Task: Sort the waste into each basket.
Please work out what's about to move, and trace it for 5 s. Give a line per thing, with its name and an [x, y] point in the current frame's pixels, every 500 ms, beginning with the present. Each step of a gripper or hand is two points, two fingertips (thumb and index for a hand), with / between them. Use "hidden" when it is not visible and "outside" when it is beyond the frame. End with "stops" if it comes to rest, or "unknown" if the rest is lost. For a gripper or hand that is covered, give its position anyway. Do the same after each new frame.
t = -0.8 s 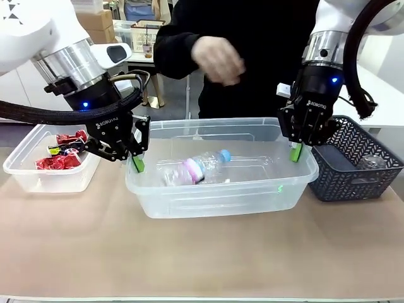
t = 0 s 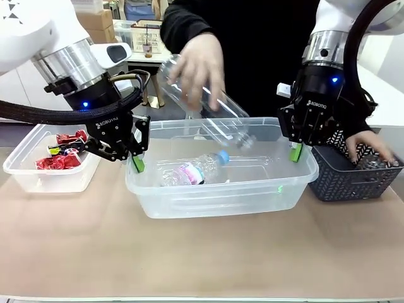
large clear plastic bin: [222, 167] [222, 167] [222, 167] [222, 167] [222, 167] [222, 167] [219, 162] [207, 137] [198, 117] stops
small water bottle with blue cap: [194, 170] [188, 172] [182, 175] [177, 177] [175, 177] [175, 177] [175, 170] [169, 144] [166, 125] stops
large clear bottle with black neck ring: [206, 104] [227, 145] [227, 146] [227, 146] [227, 146] [227, 146] [226, 143] [217, 123] [209, 107] stops
clear plastic cup: [370, 170] [350, 150] [273, 119] [212, 118] [211, 167] [210, 169] [209, 163] [200, 138] [193, 119] stops
hand on the left: [223, 96]/[215, 110] [246, 123]/[252, 137] [232, 100]/[238, 110] [227, 98]/[232, 107] [208, 113]/[220, 124] [173, 101]/[194, 110] [160, 101]/[180, 122] [159, 89]/[171, 118] [163, 81]/[167, 107] [166, 85]/[169, 110] [165, 84]/[169, 109]
hand on the right: [354, 160]/[393, 163] [342, 141]/[369, 146] [311, 121]/[326, 112] [285, 105]/[292, 84] [257, 116]/[264, 123] [253, 111]/[259, 120] [259, 109]/[255, 125] outside [252, 95]/[243, 113] stops
robot's left gripper: [143, 170]/[141, 171] [143, 170]/[141, 171] [143, 170]/[141, 171] [143, 170]/[141, 171] [143, 171]/[141, 171] [143, 171]/[141, 171] [143, 171]/[141, 171] [139, 123]/[137, 123] [141, 117]/[140, 117] stops
robot's right gripper: [296, 162]/[294, 162] [296, 162]/[294, 162] [296, 162]/[294, 162] [296, 162]/[294, 162] [296, 162]/[294, 162] [296, 162]/[294, 162] [296, 163]/[293, 162] [270, 133]/[268, 132] [258, 118]/[257, 118] stops

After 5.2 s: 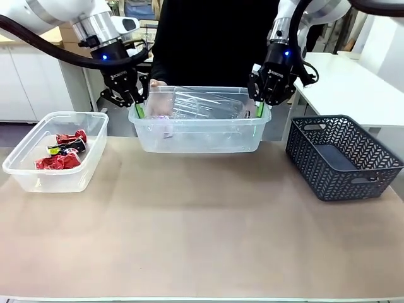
large clear plastic bin: [199, 119] [201, 121] [203, 123] [204, 124] [203, 125] [203, 125] [201, 124] [194, 119] [171, 128] [149, 138] [141, 143]
small water bottle with blue cap: [168, 126] [169, 128] [171, 130] [171, 131] [171, 131] [170, 131] [170, 130] [167, 124] [155, 127] [144, 129] [137, 134]
large clear bottle with black neck ring: [210, 107] [211, 109] [212, 111] [213, 113] [212, 113] [211, 114] [210, 113] [204, 108] [185, 119] [165, 130] [157, 140]
clear plastic cup: [195, 120] [197, 121] [198, 122] [199, 123] [198, 124] [197, 124] [197, 123] [191, 118] [170, 128] [149, 138] [138, 144]
hand on the left: [165, 84]/[169, 109] [163, 86]/[170, 112] [160, 88]/[170, 114] [158, 89]/[170, 116] [158, 89]/[170, 116] [158, 90]/[169, 117] [157, 91]/[168, 116] [153, 88]/[162, 109] [147, 95]/[147, 107] [141, 102]/[132, 105] outside
hand on the right: [252, 94]/[242, 113] [253, 93]/[243, 115] [253, 92]/[244, 118] [253, 92]/[244, 119] [253, 92]/[244, 120] [252, 93]/[243, 120] [249, 92]/[240, 119] [239, 90]/[232, 116] [209, 116]/[201, 136] [180, 141]/[170, 156] [198, 142]/[192, 154]
robot's left gripper: [144, 119]/[141, 119] [151, 115]/[140, 118] [150, 103]/[124, 111] [149, 106]/[119, 117] [150, 105]/[119, 115] [151, 98]/[119, 108] [110, 129]/[74, 139] [106, 172]/[70, 180] [95, 136]/[77, 155] outside/[10, 125] outside/[12, 123]
robot's right gripper: [261, 120]/[257, 118] [266, 110]/[252, 105] [279, 111]/[253, 100] [279, 119]/[253, 107] [280, 119]/[253, 107] [286, 111]/[260, 99] [367, 129]/[346, 104] [377, 188]/[346, 177] [374, 179]/[360, 147] [402, 128]/outside [396, 132]/outside

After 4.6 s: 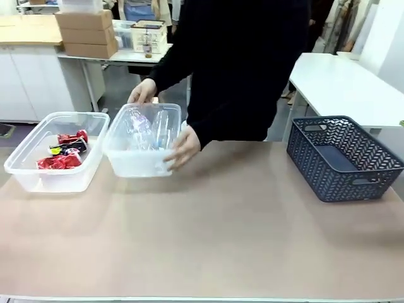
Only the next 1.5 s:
large clear plastic bin: [144, 140] [140, 144] [136, 149] [133, 153]
small water bottle with blue cap: [141, 130] [136, 135] [131, 140] [128, 143]
large clear bottle with black neck ring: [162, 133] [156, 142] [150, 151] [146, 158]
clear plastic cup: [145, 140] [136, 145] [127, 149] [120, 153]
hand on the right: [174, 146]/[164, 160] [204, 141]/[198, 152] [234, 136]/[233, 145] [258, 132]/[260, 138]
robot's left gripper: outside/[8, 130] outside/[12, 122] stops
robot's right gripper: [403, 120]/outside [397, 133]/outside stops

